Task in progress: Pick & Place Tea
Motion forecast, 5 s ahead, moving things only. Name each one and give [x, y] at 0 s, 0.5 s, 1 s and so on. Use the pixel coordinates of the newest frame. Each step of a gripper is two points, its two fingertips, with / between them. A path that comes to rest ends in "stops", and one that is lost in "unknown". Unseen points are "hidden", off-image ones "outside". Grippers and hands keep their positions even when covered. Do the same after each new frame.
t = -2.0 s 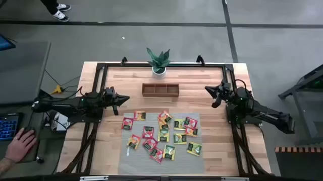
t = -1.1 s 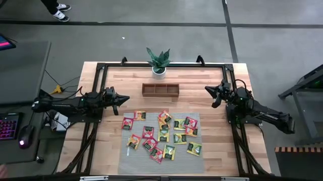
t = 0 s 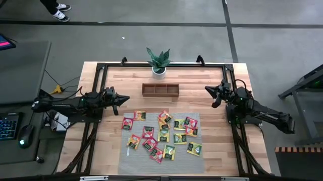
robot's left gripper: [130, 98]/[130, 98] [130, 97]/[130, 97] [130, 98]/[130, 98] [130, 97]/[130, 97] [130, 98]/[130, 98] [126, 97]/[126, 98] [122, 92]/[123, 99] [133, 100]/[134, 107] [144, 110]/[143, 117] [145, 110]/[144, 116] [145, 104]/[145, 110]

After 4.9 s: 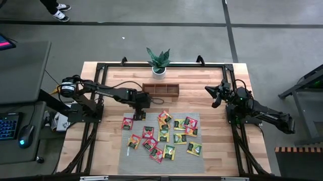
orange tea packet: [140, 116] [140, 116] [140, 116] [140, 115] [142, 115] [144, 113] [151, 107] [156, 98] [153, 87] [149, 83] [149, 87]
robot's left gripper: [145, 105]/[145, 112] [145, 106]/[144, 112] [145, 109]/[144, 115] [145, 109]/[145, 114] [145, 110]/[145, 111] [144, 110]/[144, 110] [151, 103]/[151, 103] [154, 92]/[154, 92] [151, 80]/[151, 80] [147, 79]/[147, 79] [147, 82]/[147, 82]

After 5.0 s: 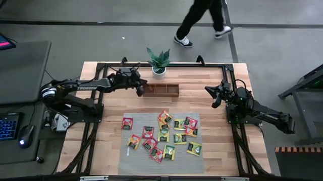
robot's left gripper: [147, 82]/[147, 82] [148, 81]/[148, 81] [148, 81]/[149, 83] [148, 80]/[149, 85] [147, 79]/[147, 84] [149, 79]/[149, 84] [150, 81]/[149, 86] [149, 82]/[149, 83] [148, 80]/[148, 81] [150, 80]/[150, 80] [152, 94]/[152, 94]

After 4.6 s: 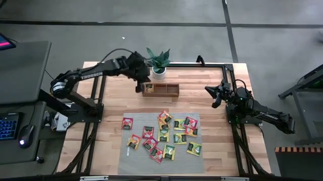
robot's left gripper: [151, 83]/[151, 83] [152, 96]/[152, 96] [152, 103]/[152, 103] [152, 109]/[152, 109] [157, 109]/[157, 109] [161, 114]/[161, 114] [162, 115]/[162, 115] stops
robot's right gripper: [204, 88]/[205, 87] [204, 88]/[205, 87] [204, 88]/[205, 87] [204, 91]/[204, 91] [202, 91]/[202, 90] [190, 102]/[190, 102] [180, 117]/[180, 116] [174, 117]/[174, 117] [173, 117]/[174, 116] [173, 115]/[176, 116] [169, 116]/[173, 117]

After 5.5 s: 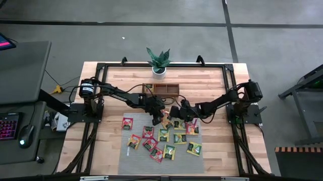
orange tea packet: [166, 117] [166, 116] [166, 116] [166, 116] [165, 109] [165, 101] [162, 97] [160, 93] [159, 91] stops
robot's left gripper: [164, 116]/[164, 116] [164, 116]/[164, 116] [164, 117]/[164, 117] [160, 114]/[160, 114] [153, 104]/[153, 104] [154, 97]/[154, 97] [156, 90]/[156, 93] [156, 87]/[156, 93] [158, 86]/[158, 91] [158, 87]/[158, 91] [158, 89]/[158, 89]
robot's right gripper: [169, 114]/[172, 115] [170, 115]/[172, 115] [170, 116]/[170, 116] [169, 116]/[169, 116] [170, 108]/[170, 108] [170, 93]/[170, 93] [164, 95]/[164, 95] [160, 91]/[160, 91] stops

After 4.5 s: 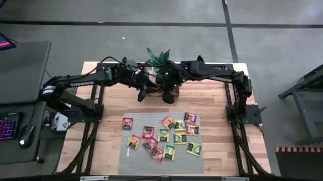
orange tea packet: [159, 91] [158, 90] [156, 90] [152, 83] [148, 79] [147, 82] [149, 85] stops
robot's left gripper: [158, 87]/[158, 91] [158, 89]/[158, 89] [158, 87]/[158, 87] [154, 79]/[154, 79] [147, 71]/[147, 71] [146, 78]/[146, 78] [150, 80]/[150, 80] [150, 79]/[150, 79] [149, 80]/[149, 80] stops
robot's right gripper: [159, 91]/[159, 91] [158, 91]/[158, 91] [159, 89]/[159, 89] [170, 77]/[171, 76] [182, 83]/[183, 81] [181, 98]/[182, 96] [179, 98]/[179, 96] stops

